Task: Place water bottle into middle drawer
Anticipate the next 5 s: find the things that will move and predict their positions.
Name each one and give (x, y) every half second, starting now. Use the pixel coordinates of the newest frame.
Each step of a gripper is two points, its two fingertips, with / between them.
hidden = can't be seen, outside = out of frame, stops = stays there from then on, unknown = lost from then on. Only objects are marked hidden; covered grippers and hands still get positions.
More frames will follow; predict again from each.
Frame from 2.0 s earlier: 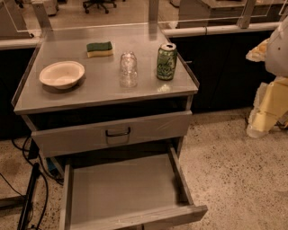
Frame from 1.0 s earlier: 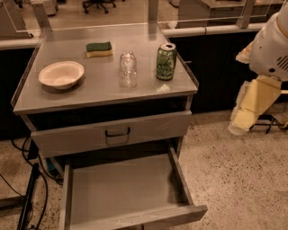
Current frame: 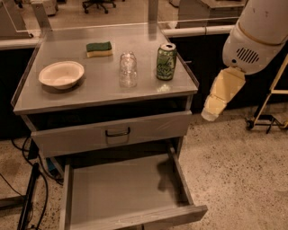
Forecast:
robot gripper with yellow fingers: (207, 117)/(230, 57) (194, 107)/(228, 54) (185, 95)/(228, 52) (175, 95)/(221, 51) (164, 95)/(215, 50) (155, 88)/(208, 49) (127, 68)/(186, 46) (122, 65)/(180, 44) (110, 61)/(168, 40) (103, 58)/(160, 38) (97, 56)/(153, 36)

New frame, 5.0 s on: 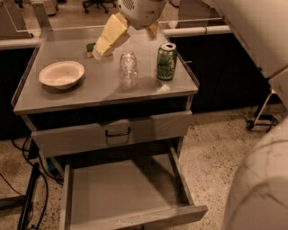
robot gripper with yellow fingers: (97, 56)/(153, 36) (96, 55)/(150, 36) (95, 56)/(147, 37) (96, 56)/(147, 38) (98, 57)/(147, 40) (98, 58)/(146, 42) (98, 59)/(145, 44) (101, 63)/(147, 49) (106, 68)/(150, 54) (109, 69)/(153, 56) (111, 71)/(153, 58)

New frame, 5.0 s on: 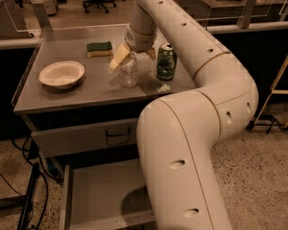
clear plastic water bottle: (129, 69) (129, 69) (132, 68) (130, 66) (130, 58) (130, 52) (128, 51) (125, 58) (115, 77) (115, 80) (118, 93)
robot gripper with yellow fingers: (111, 71)/(153, 58) (114, 74)/(151, 63) (122, 75)/(142, 66) (125, 75)/(139, 66) (126, 68)/(139, 60) (126, 62)/(138, 55) (124, 62)/(136, 56) (121, 69)/(133, 62) (112, 88)/(125, 80) (112, 91)/(125, 83) (114, 107)/(127, 98)

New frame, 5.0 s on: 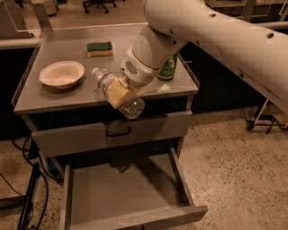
clear plastic water bottle: (118, 93) (120, 105) (120, 112) (125, 138) (126, 147) (126, 157) (126, 181) (124, 185) (123, 188) (123, 191) (124, 193)
robot gripper with yellow fingers: (114, 107)/(127, 98) (115, 119)/(128, 109) (114, 126)/(127, 117) (118, 150)/(132, 143) (119, 159)/(133, 151) (119, 168)/(132, 161) (119, 192)/(132, 185) (117, 196)/(130, 189) (116, 198)/(130, 192) (116, 200)/(130, 194) (116, 200)/(131, 195)

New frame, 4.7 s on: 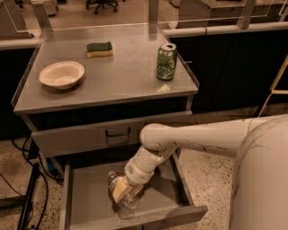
clear plastic water bottle: (123, 192) (124, 193) (125, 196) (127, 198) (126, 197) (126, 197) (125, 198) (125, 199) (126, 197) (127, 195) (126, 197)
robot gripper with yellow fingers: (116, 201)/(130, 195) (116, 200)/(131, 195) (118, 201)/(133, 197) (119, 203)/(135, 199) (119, 201)/(134, 198) (118, 200)/(134, 197) (118, 203)/(133, 200) (118, 205)/(133, 203) (119, 203)/(134, 201) stops

